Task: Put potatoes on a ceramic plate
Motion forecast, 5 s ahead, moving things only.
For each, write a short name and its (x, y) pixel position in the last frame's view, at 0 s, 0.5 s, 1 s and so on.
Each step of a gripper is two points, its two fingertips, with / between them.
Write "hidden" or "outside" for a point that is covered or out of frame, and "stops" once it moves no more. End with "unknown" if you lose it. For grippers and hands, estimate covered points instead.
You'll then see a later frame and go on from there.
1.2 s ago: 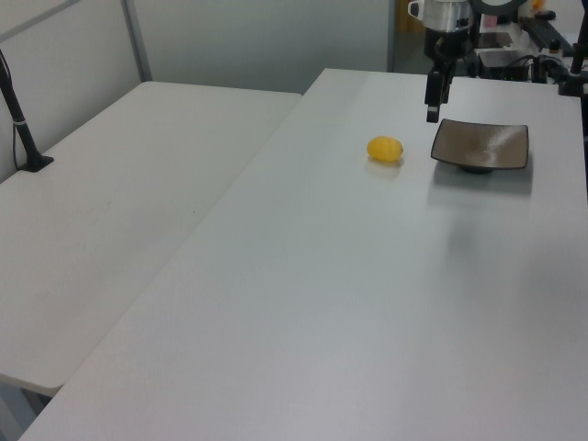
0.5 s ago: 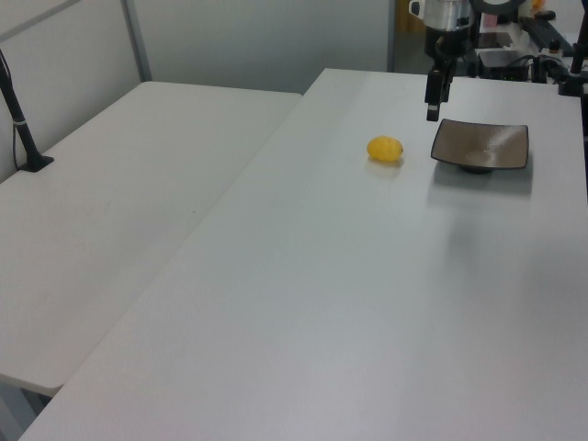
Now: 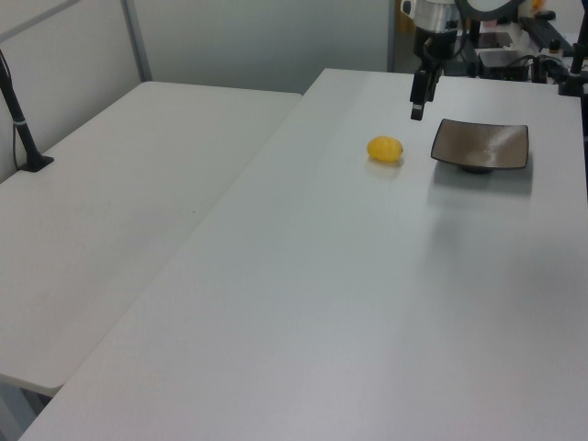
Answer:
yellow potato: (385, 149) (385, 149) (385, 149) (385, 149) (385, 149) (385, 149) (385, 149) (383, 144) (382, 135) (391, 116) (419, 118)
gripper: (427, 102)/(416, 119) (406, 92)/(392, 107) (398, 95)/(383, 112) (402, 105)/(386, 123) (401, 112)/(385, 131) (395, 126)/(380, 145) (395, 137)/(381, 158) (393, 146)/(383, 160) (389, 132)/(377, 145) (399, 112)/(386, 126) (427, 115)/(416, 130)

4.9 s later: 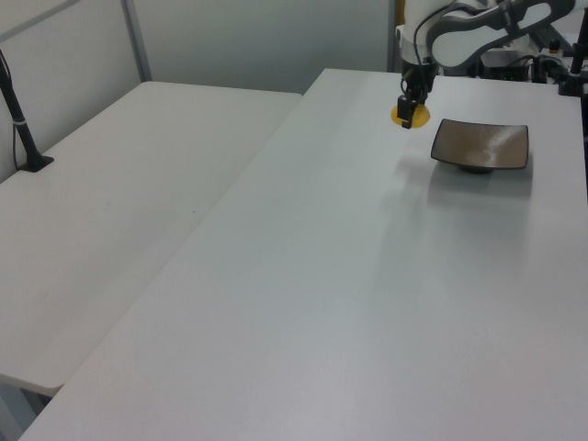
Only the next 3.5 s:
yellow potato: (411, 115) (445, 130) (475, 144) (480, 145) (475, 149) stops
gripper: (419, 113)/(407, 128) (446, 121)/(437, 137) (447, 118)/(436, 140) (452, 115)/(441, 137) (448, 99)/(434, 116) (436, 110)/(421, 127) (432, 118)/(419, 137) (440, 114)/(429, 133)

